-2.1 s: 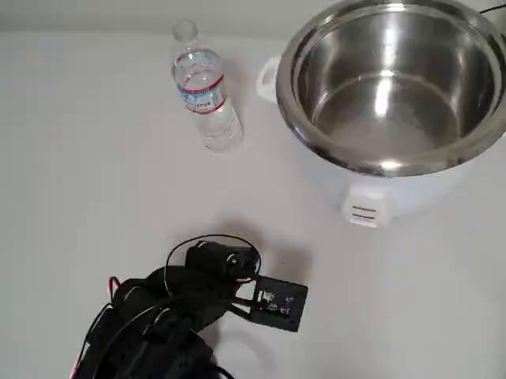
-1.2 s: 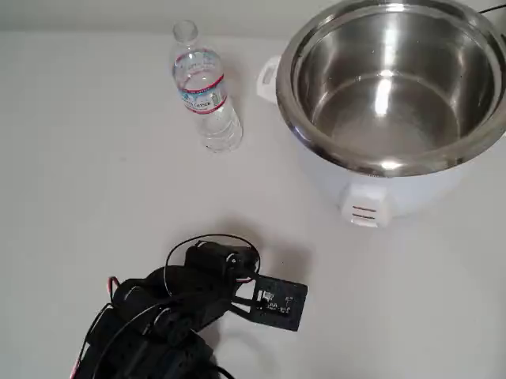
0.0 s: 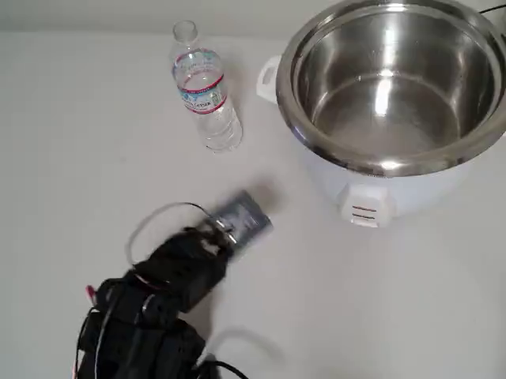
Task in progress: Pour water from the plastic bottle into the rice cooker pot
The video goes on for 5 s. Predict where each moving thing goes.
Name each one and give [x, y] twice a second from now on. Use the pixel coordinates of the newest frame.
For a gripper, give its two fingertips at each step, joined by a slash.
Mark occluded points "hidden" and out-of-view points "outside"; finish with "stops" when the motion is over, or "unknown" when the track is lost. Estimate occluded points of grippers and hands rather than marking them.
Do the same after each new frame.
clear plastic water bottle: [206, 90] [206, 90] [206, 90] [214, 87] [236, 80] [212, 12] hidden hidden [320, 0] [328, 3] [336, 6]
gripper: [229, 243]/[228, 241] [190, 170]/[135, 162] [227, 120]/[166, 113] [246, 94]/[190, 88] [253, 88]/[242, 87] [221, 34]/[210, 31] outside outside outside outside outside

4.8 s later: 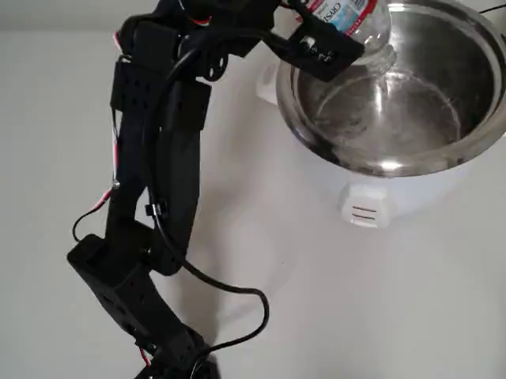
clear plastic water bottle: [332, 5] [342, 7] [347, 9] [347, 10] [350, 13] [354, 9] hidden hidden hidden hidden [198, 71]
gripper: outside outside outside outside outside outside outside outside outside outside [205, 59]/[197, 59]

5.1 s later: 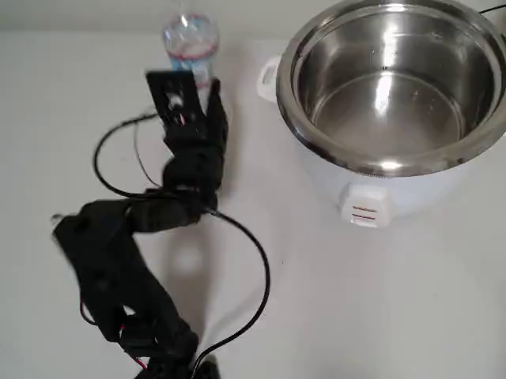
clear plastic water bottle: [198, 71] [198, 86] [213, 76] [221, 69] stops
gripper: [210, 74]/[202, 73] [226, 92]/[199, 91] [252, 79]/[205, 75] [250, 95]/[202, 89] [239, 104]/[188, 94] [232, 120]/[180, 89] [220, 162]/[201, 115] [229, 232]/[229, 230] [234, 258]/[234, 258] stops

